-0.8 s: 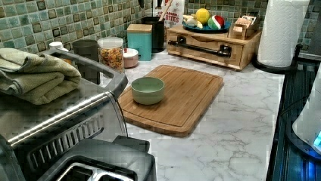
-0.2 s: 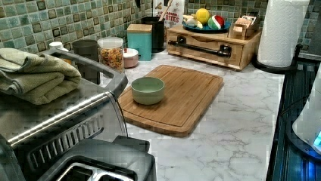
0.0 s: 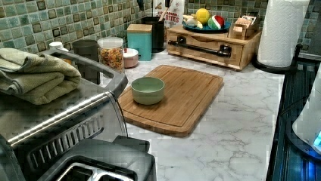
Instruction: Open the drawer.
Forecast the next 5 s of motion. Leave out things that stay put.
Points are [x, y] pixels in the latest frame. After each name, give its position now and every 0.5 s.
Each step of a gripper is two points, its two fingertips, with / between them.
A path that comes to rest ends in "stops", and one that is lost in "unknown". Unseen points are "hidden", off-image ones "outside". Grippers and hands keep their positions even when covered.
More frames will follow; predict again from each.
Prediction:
black robot gripper: [142, 10]/[168, 7] [151, 20]/[170, 16] [165, 31]/[181, 27] [172, 36]/[186, 30] [179, 41]/[191, 34] [182, 43]/[192, 36] [190, 46]/[200, 38] [192, 49]/[203, 40] [187, 52]/[199, 44] [183, 55]/[196, 48] [186, 62]/[199, 54]

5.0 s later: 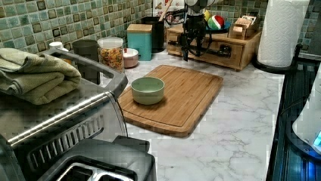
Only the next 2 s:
wooden drawer with black handle: [212, 45] [212, 45] [210, 46] [203, 49] [195, 54]
black robot gripper: [186, 62]/[199, 54] [185, 61]/[199, 53] [180, 62]/[195, 55] [170, 68]/[186, 61] [161, 75]/[178, 67]

